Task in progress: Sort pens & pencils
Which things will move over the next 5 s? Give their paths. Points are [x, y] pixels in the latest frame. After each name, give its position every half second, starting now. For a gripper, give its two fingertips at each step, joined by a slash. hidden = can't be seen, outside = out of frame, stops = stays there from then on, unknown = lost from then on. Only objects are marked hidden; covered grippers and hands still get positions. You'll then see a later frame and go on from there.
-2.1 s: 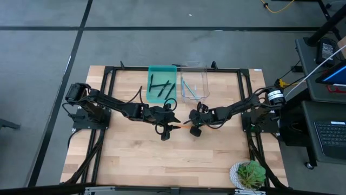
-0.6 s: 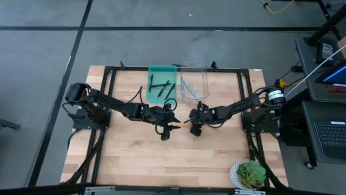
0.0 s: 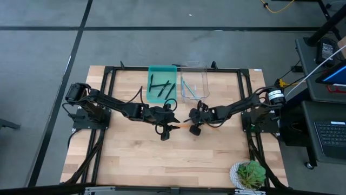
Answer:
robot's left gripper: [180, 123]/[180, 128] [180, 123]/[180, 128] [179, 123]/[179, 128] [173, 119]/[174, 126] [174, 123]/[175, 129] [173, 122]/[174, 127] [173, 125]/[173, 127] [175, 126]/[175, 126] [176, 125]/[176, 125] stops
robot's right gripper: [191, 119]/[191, 118] [193, 118]/[193, 118] [194, 120]/[195, 119] [208, 118]/[208, 114] [215, 114]/[216, 109] [215, 113]/[216, 108] [215, 113]/[216, 108] [211, 116]/[212, 111] [200, 125]/[200, 120] [194, 128]/[194, 122] [194, 128]/[194, 122]

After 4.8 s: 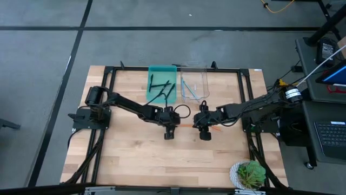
orange pencil: [187, 125] [187, 125] [187, 125] [187, 125] [187, 125] [187, 125] [187, 125] [188, 126] [193, 130] [191, 137] [191, 137]
robot's left gripper: [178, 125]/[178, 126] [173, 123]/[174, 129] [173, 123]/[174, 129] [173, 127]/[173, 127] [175, 125]/[175, 126] [175, 125]/[175, 126] [169, 121]/[170, 125] [167, 118]/[168, 123] [167, 117]/[168, 122] stops
robot's right gripper: [194, 128]/[194, 122] [194, 128]/[194, 122] [193, 129]/[193, 121] [193, 129]/[193, 121] [188, 130]/[188, 121] [189, 130]/[189, 122] [190, 131]/[190, 125] [191, 129]/[191, 128] [195, 126]/[195, 126] [197, 133]/[197, 131] [200, 143]/[200, 136]

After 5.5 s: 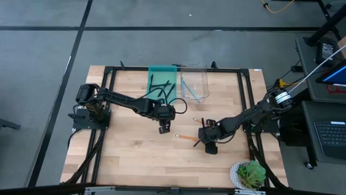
robot's left gripper: [169, 116]/[169, 120] [169, 116]/[169, 120] [169, 116]/[169, 120] [169, 116]/[169, 120] [171, 121]/[171, 125] [174, 124]/[175, 129] [178, 126]/[179, 133] [179, 130]/[180, 136] [180, 131]/[180, 137] [181, 133]/[181, 137] [181, 134]/[181, 135]

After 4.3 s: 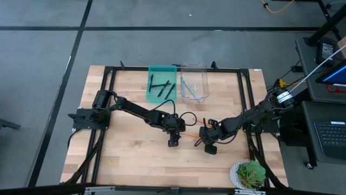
orange pencil: [190, 135] [190, 136] [190, 136] hidden hidden hidden [196, 76] [194, 86] stops
robot's left gripper: [181, 131]/[181, 137] [181, 134]/[181, 135] [181, 134]/[181, 134] [181, 131]/[181, 131] [183, 110]/[183, 111] [185, 79]/[185, 79] [190, 82]/[191, 83] [188, 82]/[191, 83] [190, 85]/[192, 87] [173, 104]/[174, 109] [164, 115]/[165, 120]
robot's right gripper: [206, 139]/[206, 139] [206, 139]/[206, 139] [206, 139]/[206, 139] [208, 138]/[209, 136] [219, 133]/[220, 131] [230, 123]/[231, 121] [237, 119]/[237, 117] [239, 118]/[239, 115] [230, 117]/[230, 113] [223, 126]/[226, 120] [221, 130]/[223, 125]

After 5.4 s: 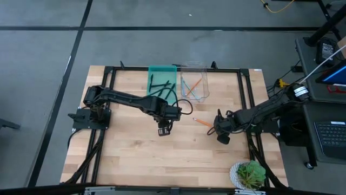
robot's left gripper: [166, 119]/[166, 124] [166, 119]/[166, 124] [167, 119]/[168, 124] [176, 119]/[177, 124] stops
robot's right gripper: [220, 131]/[221, 128] [221, 130]/[221, 129] [222, 131]/[222, 131] [222, 131]/[222, 131] [215, 126]/[215, 126] [207, 115]/[207, 114] [205, 112]/[205, 112] [205, 111]/[205, 111] [205, 112]/[205, 112] [211, 110]/[211, 110] [212, 122]/[212, 117]

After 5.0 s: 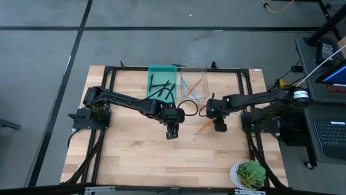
orange pencil: [207, 125] [206, 120] [205, 117] [204, 119] [203, 120] stops
robot's right gripper: [212, 122]/[212, 117] [215, 123]/[214, 117] [214, 122]/[214, 121] [213, 121]/[213, 121] [214, 125]/[214, 121] [213, 124]/[214, 119] [217, 123]/[219, 118] [216, 123]/[217, 119] [217, 126]/[217, 122] [217, 127]/[218, 123] [216, 125]/[217, 125]

